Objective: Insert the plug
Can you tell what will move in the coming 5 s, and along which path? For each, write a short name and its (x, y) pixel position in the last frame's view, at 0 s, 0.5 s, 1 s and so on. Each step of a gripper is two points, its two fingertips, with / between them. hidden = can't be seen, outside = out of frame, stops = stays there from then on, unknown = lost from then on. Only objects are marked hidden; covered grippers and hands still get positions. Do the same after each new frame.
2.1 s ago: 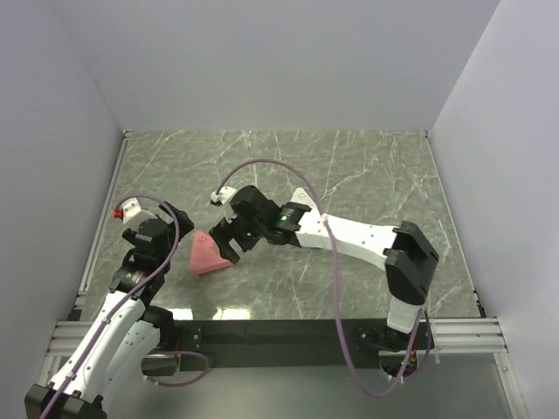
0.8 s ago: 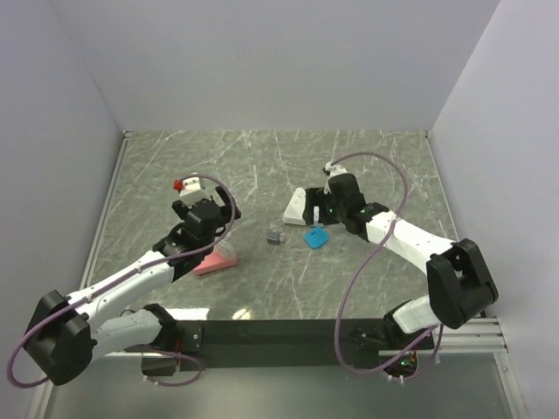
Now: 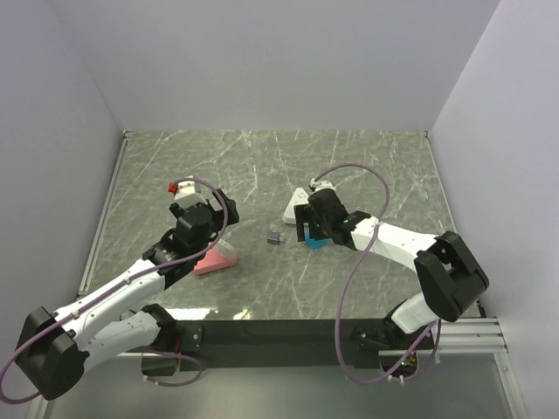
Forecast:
blue plug adapter: (316, 237) (316, 237) (309, 237) (300, 234) (271, 232) (263, 236) (261, 238) (259, 240) (256, 238) (241, 221) (234, 210)
robot's left gripper: (204, 210)/(232, 201) (214, 212)/(242, 206) (215, 213)/(243, 208) (213, 214)/(241, 209) (222, 216)/(248, 214) (234, 223)/(257, 224) (244, 230)/(263, 233) (258, 241)/(264, 243) (257, 238)/(260, 239) (241, 219)/(244, 220) (234, 206)/(237, 208)
robot's right gripper: (299, 232)/(324, 228) (302, 238)/(326, 233) (299, 241)/(321, 236) (289, 240)/(308, 232) (262, 237)/(277, 221) (256, 244)/(267, 223) (254, 251)/(263, 229) (254, 255)/(262, 232) (254, 252)/(263, 228) (260, 221)/(274, 200) (250, 222)/(256, 204)

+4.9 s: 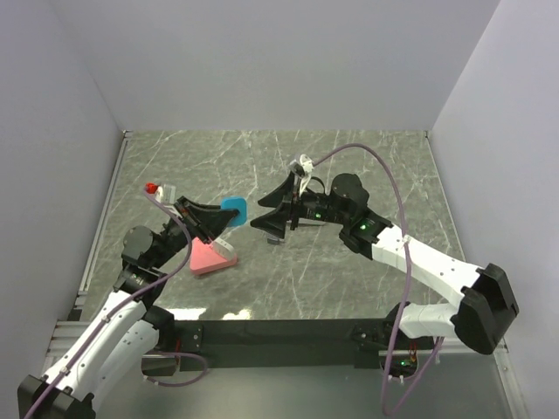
blue plug adapter: (233, 210) (236, 208) (239, 211) (240, 213) (244, 208) (238, 167) (212, 199) (210, 217) (232, 220) (254, 209) (258, 215)
pink triangular power strip: (210, 256) (210, 256) (210, 256) (210, 256) (210, 256) (210, 256) (210, 256) (210, 256) (210, 256) (214, 258) (230, 264)
white plug adapter: (224, 249) (224, 249) (224, 249) (224, 249) (224, 249) (224, 249) (224, 249) (224, 249) (224, 249) (229, 252) (244, 264)
robot's left gripper: (234, 207)/(237, 209) (237, 204)/(239, 206) (241, 206)/(243, 209) (241, 207)/(244, 213) (228, 203)/(242, 217) (184, 220)/(206, 212) (167, 235)/(190, 219) (164, 240)/(184, 221) (180, 241)/(198, 226) (197, 242)/(217, 229) (220, 241)/(241, 233)
robot's right gripper: (251, 222)/(257, 203) (247, 219)/(249, 202) (243, 219)/(243, 206) (245, 214)/(245, 214) (248, 210)/(248, 207) (244, 171)/(246, 168) (214, 199)/(216, 196) (210, 218)/(213, 215) (228, 226)/(231, 224) (256, 209)/(259, 207) (261, 216)/(264, 214)

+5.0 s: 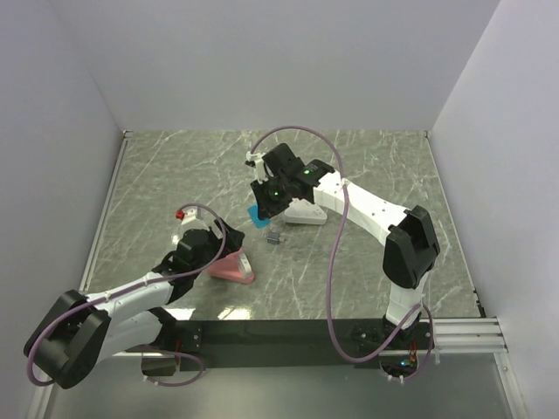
blue plug adapter: (259, 216) (245, 232) (239, 237) (238, 235) (237, 237) (246, 241) (253, 240) (271, 230) (267, 240) (247, 240) (247, 244)
pink triangular power strip: (231, 264) (231, 264) (231, 264) (231, 264) (231, 264) (238, 265) (242, 267) (256, 274) stops
white plug adapter: (245, 264) (245, 264) (245, 264) (245, 264) (245, 264) (252, 264) (256, 267) (269, 275) stops
robot's left gripper: (221, 241)/(242, 233) (211, 232)/(232, 222) (207, 245)/(227, 234) (211, 250)/(231, 241) (212, 250)/(229, 242) (224, 253)/(238, 247) (229, 247)/(244, 242) (249, 249)/(264, 246) (234, 244)/(249, 240) (228, 231)/(239, 236) (230, 240)/(238, 253)
robot's right gripper: (260, 217)/(263, 215) (246, 233)/(249, 232) (240, 238)/(244, 236) (239, 235)/(242, 234) (237, 238)/(241, 237) (245, 242)/(248, 240) (253, 238)/(256, 237) (271, 227)/(275, 226) (268, 241)/(272, 239) (250, 240)/(253, 239) (252, 244)/(254, 242)

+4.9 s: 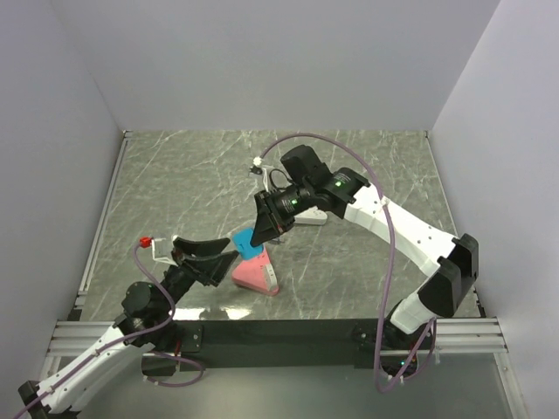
blue plug adapter: (247, 244) (246, 250) (245, 251) (247, 252) (248, 253) (252, 244) (257, 233) (264, 239) (264, 248) stops
robot's left gripper: (228, 239)/(237, 250) (237, 246)/(239, 265) (241, 247)/(241, 265) (243, 252)/(242, 260) (245, 254)/(245, 258) (235, 242)/(238, 257) (224, 245)/(238, 245) (229, 247)/(242, 246) (233, 251)/(248, 248) stops
robot's right gripper: (252, 242)/(254, 241) (251, 249)/(253, 247) (251, 249)/(252, 248) (252, 251)/(253, 249) (255, 253)/(255, 251) (257, 245)/(258, 243) (261, 234)/(264, 232) (265, 234)/(268, 233) (263, 248)/(267, 247) stops

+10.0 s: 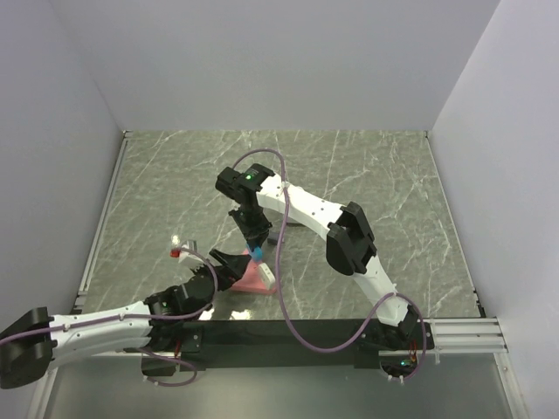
blue plug adapter: (255, 251) (254, 251) (255, 250) (260, 249) (264, 248) (263, 250) (267, 250) (270, 250) (272, 249) stops
pink triangular power strip: (252, 275) (252, 275) (255, 273) (261, 272) (267, 272) (270, 272) (273, 272) (277, 272) (280, 271) stops
white plug adapter: (266, 275) (266, 274) (270, 270) (275, 270) (280, 270) (284, 269) (288, 270) (292, 269) stops
robot's left gripper: (234, 265)/(249, 255) (230, 274)/(245, 265) (236, 272)/(244, 268) (242, 269)/(251, 265) (246, 267)/(255, 265) (252, 268)/(261, 267) (253, 269)/(258, 268) (259, 266)/(259, 266) (260, 270)/(269, 270) (260, 276)/(272, 275) (263, 277)/(272, 275)
robot's right gripper: (254, 250)/(257, 248) (252, 250)/(255, 249) (253, 250)/(257, 248) (259, 249)/(263, 247) (263, 248)/(267, 247) (263, 249)/(266, 248) (266, 249)/(269, 248) (270, 248)/(273, 246) (271, 248)/(275, 246) stops

